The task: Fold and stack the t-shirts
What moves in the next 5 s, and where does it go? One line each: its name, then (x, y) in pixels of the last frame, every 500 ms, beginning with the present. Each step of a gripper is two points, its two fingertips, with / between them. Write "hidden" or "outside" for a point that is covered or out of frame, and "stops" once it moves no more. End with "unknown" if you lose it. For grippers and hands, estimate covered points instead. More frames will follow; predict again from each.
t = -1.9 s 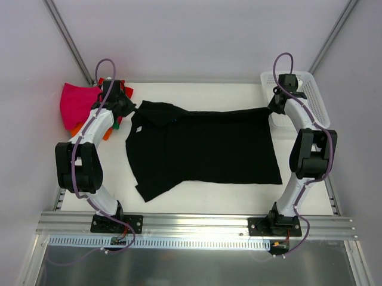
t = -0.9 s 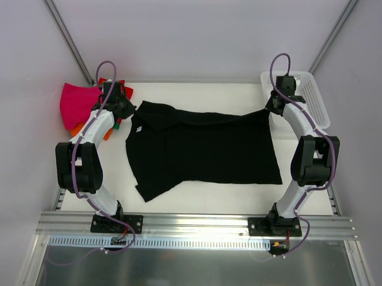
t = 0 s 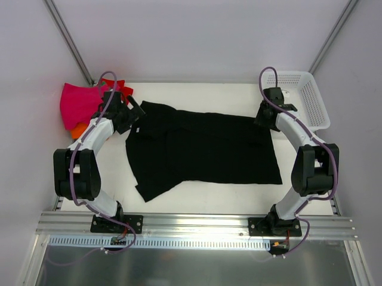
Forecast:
robot's left gripper: (130, 127)/(144, 115) (136, 111)/(147, 102) (150, 117)/(150, 117) (157, 118)/(157, 118) (162, 119)/(163, 119) (163, 122)/(164, 121) (164, 123)/(164, 123) (164, 123)/(164, 123) (164, 124)/(164, 124) (161, 122)/(161, 122) (161, 114)/(161, 114)
robot's right gripper: (261, 123)/(273, 127) (261, 107)/(261, 107) (253, 124)/(253, 124) (266, 128)/(266, 128) (271, 143)/(271, 143) (277, 147)/(277, 147) (283, 130)/(283, 130) (280, 130)/(280, 130) (273, 128)/(273, 128) (256, 130)/(256, 130) (252, 133)/(252, 133)

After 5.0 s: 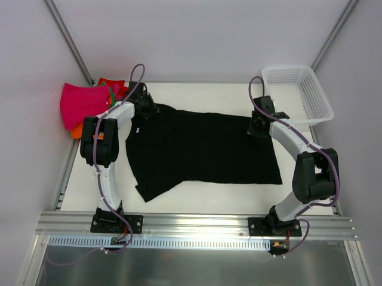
robot's left gripper: (161, 114)/(161, 114) (160, 131)/(160, 131) (159, 150)/(171, 147) (133, 182)/(149, 175) (136, 196)/(147, 187) (137, 190)/(147, 183) (136, 189)/(145, 182) (133, 191)/(138, 187) (132, 191)/(140, 184) (136, 186)/(140, 183) (139, 185)/(139, 185)
robot's right gripper: (252, 133)/(252, 133) (248, 137)/(248, 137) (244, 145)/(245, 146) (243, 146)/(255, 150) (244, 152)/(257, 156) (244, 153)/(257, 156) (244, 152)/(259, 157) stops

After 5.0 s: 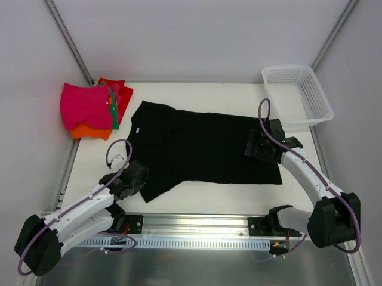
robot's left gripper: (139, 185)/(139, 185) (152, 170)/(152, 170) (150, 174)/(157, 172) (153, 173)/(153, 173) (143, 180)/(154, 175) (131, 198)/(143, 190) (132, 195)/(143, 188) (136, 191)/(145, 183) (142, 187)/(142, 187) (143, 187)/(143, 186) (142, 188)/(147, 184)
robot's right gripper: (246, 153)/(262, 158) (254, 153)/(270, 159) (254, 155)/(270, 160) stops

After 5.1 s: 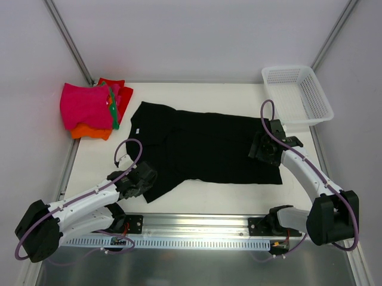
robot's left gripper: (142, 188)/(147, 185) (140, 190)/(145, 187) (138, 190)/(144, 186) (137, 190)/(142, 187) (139, 188)/(139, 188) (135, 190)/(142, 186) (138, 189)/(138, 189) (141, 185)/(141, 185) (146, 171)/(146, 171) (150, 167)/(150, 167) (154, 168)/(154, 168)
robot's right gripper: (252, 156)/(268, 161) (252, 156)/(268, 162) (252, 156)/(267, 162) (252, 156)/(267, 162) (252, 156)/(267, 162) (252, 156)/(267, 162) (252, 156)/(267, 162) (252, 156)/(267, 162) (256, 157)/(273, 164) (258, 177)/(273, 187) (267, 167)/(278, 182)

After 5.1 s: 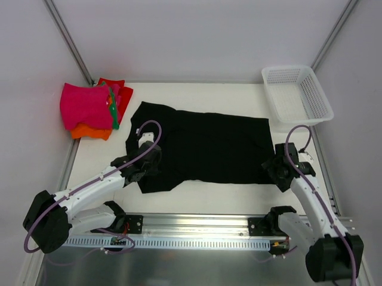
robot's left gripper: (155, 167)/(155, 167) (158, 170)/(158, 170) (157, 171)/(157, 171) (156, 171)/(156, 171) (156, 171)/(156, 171) (156, 172)/(156, 172) (156, 172)/(156, 172) (156, 172)/(156, 172) (156, 172)/(156, 172) (155, 167)/(155, 167) (152, 145)/(152, 145)
robot's right gripper: (266, 168)/(278, 183) (274, 173)/(284, 188) (278, 172)/(287, 186) (280, 173)/(286, 184) (281, 174)/(284, 179) (279, 176)/(284, 185) (277, 181)/(283, 190) (277, 180)/(281, 186) (280, 184)/(280, 184) (278, 175)/(278, 175) (280, 158)/(280, 158)

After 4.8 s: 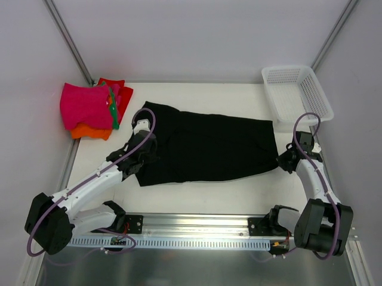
black t-shirt: (200, 145) (199, 141) (199, 135) stops
robot's left gripper: (155, 153)/(155, 153) (144, 136)/(144, 136) (137, 118)/(137, 118) (132, 115)/(132, 115) (138, 115)/(138, 115) (139, 112)/(139, 112) (127, 108)/(147, 103) (171, 121)/(171, 121) (169, 126)/(169, 126) (168, 132)/(168, 132) (167, 136)/(167, 136)
robot's right gripper: (280, 164)/(280, 164) (280, 154)/(280, 154) (276, 144)/(276, 144) (274, 133)/(274, 133) (272, 133)/(272, 133) (272, 134)/(272, 134) (265, 124)/(274, 133) (263, 130)/(263, 130) (261, 137)/(261, 137) (258, 135)/(258, 135) (257, 146)/(257, 146)

